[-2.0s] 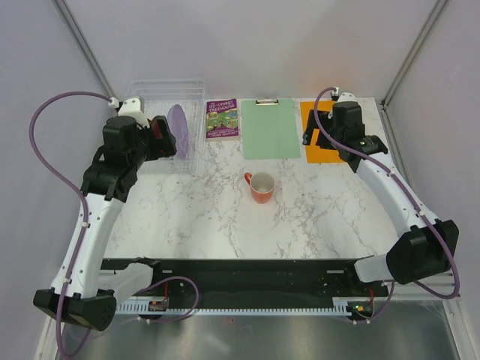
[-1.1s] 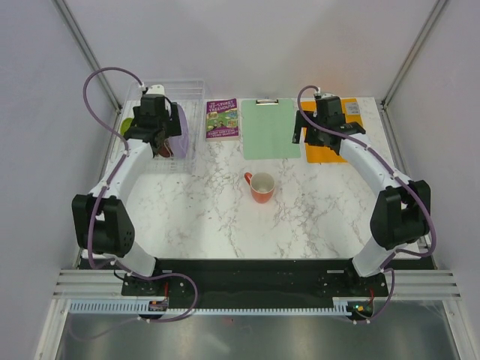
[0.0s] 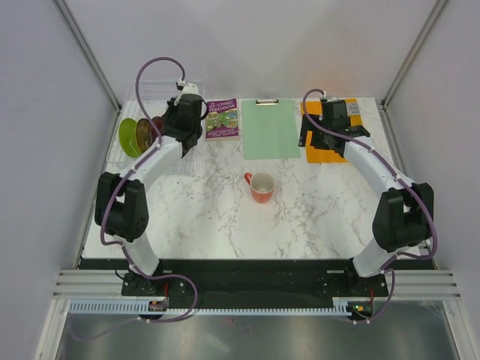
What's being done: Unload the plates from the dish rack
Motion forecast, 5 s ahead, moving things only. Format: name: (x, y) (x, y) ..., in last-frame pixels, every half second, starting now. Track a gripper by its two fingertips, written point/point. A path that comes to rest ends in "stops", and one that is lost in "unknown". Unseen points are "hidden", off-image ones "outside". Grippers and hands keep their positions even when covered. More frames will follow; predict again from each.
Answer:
purple plate: hidden (211, 101) (241, 140) (253, 148) (278, 144) (311, 155) (318, 186) (324, 192) stops
robot's left gripper: (165, 118)/(165, 118) (185, 93)/(185, 93) (219, 136)/(219, 136) (227, 145)/(227, 145) (217, 149)/(240, 148) (168, 147)/(195, 143) (155, 148)/(180, 141) (156, 151)/(179, 144) (147, 136)/(169, 128) (144, 140)/(164, 133) (151, 137)/(151, 137)
robot's right gripper: (301, 142)/(325, 144) (296, 137)/(319, 139) (277, 139)/(293, 144) (273, 143)/(284, 146) (300, 147)/(300, 147) (342, 177)/(342, 177) (343, 196)/(343, 196) (342, 196)/(363, 208) (355, 165)/(379, 178) (349, 170)/(373, 182) (344, 172)/(367, 184)

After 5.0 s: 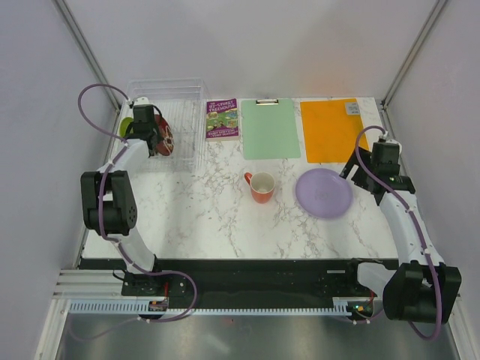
red floral plate: (163, 135) (163, 129) (184, 118) (248, 137) (279, 148) (293, 156) (305, 158) (329, 169) (330, 191) (325, 192) (326, 196)
robot's left gripper: (151, 137)/(151, 137) (150, 129)/(150, 129) (166, 117)/(166, 117) (230, 138)/(230, 138) (261, 149)/(261, 149) (276, 158)/(276, 158) (277, 161)/(285, 158) (212, 142)/(237, 144) (167, 140)/(192, 136) (168, 143)/(192, 139) (165, 144)/(189, 139)
robot's right gripper: (344, 172)/(367, 184) (342, 175)/(365, 186) (342, 170)/(366, 180) (330, 160)/(351, 168) (315, 151)/(328, 158) (309, 152)/(317, 158) (313, 160)/(313, 160) (345, 173)/(345, 173) (342, 193)/(342, 193) (332, 188)/(340, 195) (337, 181)/(355, 195)

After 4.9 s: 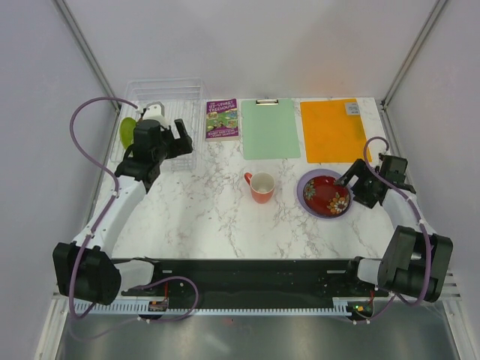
yellow patterned plate: hidden (148, 137) (148, 137) (148, 137) (151, 136) hidden (192, 120) (241, 145) (267, 157) (309, 160) (329, 184)
robot's left gripper: (165, 144)/(190, 139) (141, 129)/(164, 121) (128, 137)/(150, 130) (131, 138)/(145, 134) (141, 136)/(141, 136) (133, 114)/(133, 114) (181, 123)/(181, 123) (235, 150)/(235, 150) (261, 160)/(261, 160) (226, 154)/(246, 153) (188, 148)/(212, 146)
robot's right gripper: (336, 183)/(353, 197) (345, 165)/(366, 178) (341, 168)/(361, 181) (338, 171)/(355, 182) (339, 173)/(353, 182) (338, 172)/(356, 182) (324, 157)/(340, 164) (295, 155)/(307, 159) (281, 161)/(287, 164) (318, 163)/(318, 163) (341, 188)/(341, 188)

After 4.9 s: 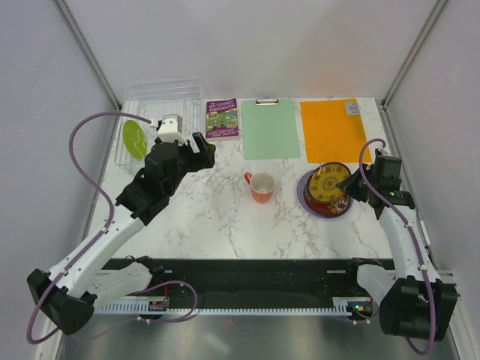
yellow patterned plate: (329, 183) (326, 194) stops
lime green plate: (135, 139) (135, 139) (135, 139) (135, 139) (135, 139) (135, 139) (136, 139) (137, 139) (136, 139) (132, 133) (149, 129)
robot's left gripper: (190, 148)/(214, 146) (179, 153)/(205, 150) (177, 153)/(204, 150) (177, 154)/(203, 151) (124, 138)/(149, 127) (118, 141)/(139, 132) (118, 134)/(136, 126) (125, 133)/(132, 130) (126, 132)/(129, 131) (123, 126)/(126, 125) (130, 101)/(130, 101)
robot's right gripper: (340, 186)/(340, 186) (338, 198)/(338, 199) (328, 192)/(341, 205) (335, 183)/(351, 198) (346, 167)/(365, 181) (341, 168)/(359, 182) (337, 174)/(352, 186) stops

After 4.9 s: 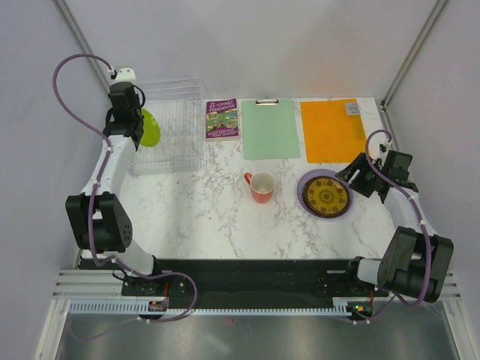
lime green plate: (146, 127) (160, 137) (161, 138) (161, 138) (158, 135) (166, 119) (230, 147) (274, 167) (296, 167) (327, 184) (327, 193)
robot's left gripper: (126, 107)/(126, 107) (135, 105)/(135, 105) (144, 130)/(156, 129) (148, 136)/(150, 135) (148, 133)/(148, 133) (141, 106)/(141, 106) (217, 147)/(217, 147) (254, 157)/(254, 157) (255, 165)/(267, 166) (222, 165)/(239, 165) (214, 164)/(232, 163)
robot's right gripper: (337, 175)/(349, 185) (338, 169)/(352, 179) (336, 171)/(351, 182) (335, 174)/(349, 185) (334, 175)/(348, 186) (334, 172)/(348, 182) (308, 158)/(321, 164) (292, 159)/(304, 164) (298, 164)/(298, 164) (351, 179)/(351, 179) (340, 192)/(340, 192)

